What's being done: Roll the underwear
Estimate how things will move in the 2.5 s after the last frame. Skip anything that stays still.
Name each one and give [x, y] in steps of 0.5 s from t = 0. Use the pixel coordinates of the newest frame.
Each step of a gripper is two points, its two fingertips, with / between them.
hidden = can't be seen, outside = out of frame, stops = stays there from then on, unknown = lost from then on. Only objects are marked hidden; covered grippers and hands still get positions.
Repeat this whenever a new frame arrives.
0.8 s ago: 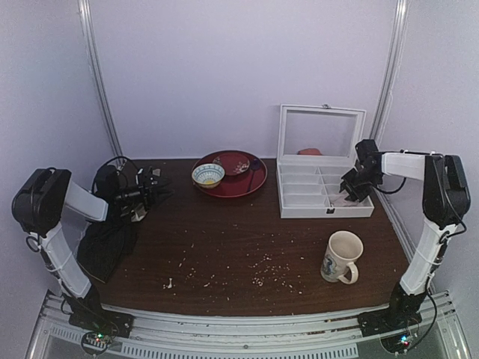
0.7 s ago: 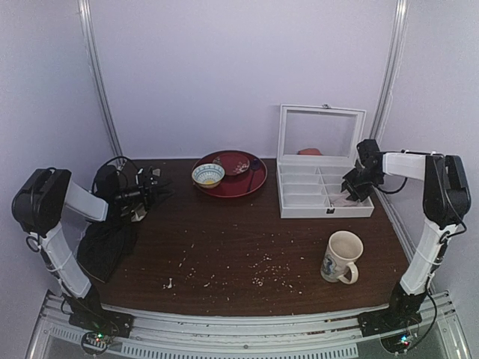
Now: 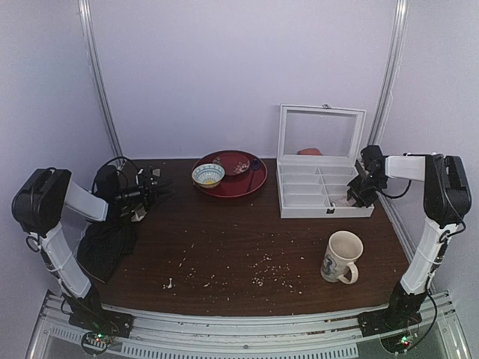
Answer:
left gripper: [172, 182]/[174, 193] [172, 172]/[174, 183] [173, 174]/[172, 186] [171, 169]/[168, 181] [170, 167]/[163, 180] [171, 165]/[162, 179]
right gripper: [347, 199]/[353, 206] [351, 178]/[358, 186] [345, 196]/[350, 202] [346, 171]/[363, 188] [348, 155]/[369, 177] [349, 150]/[368, 171]

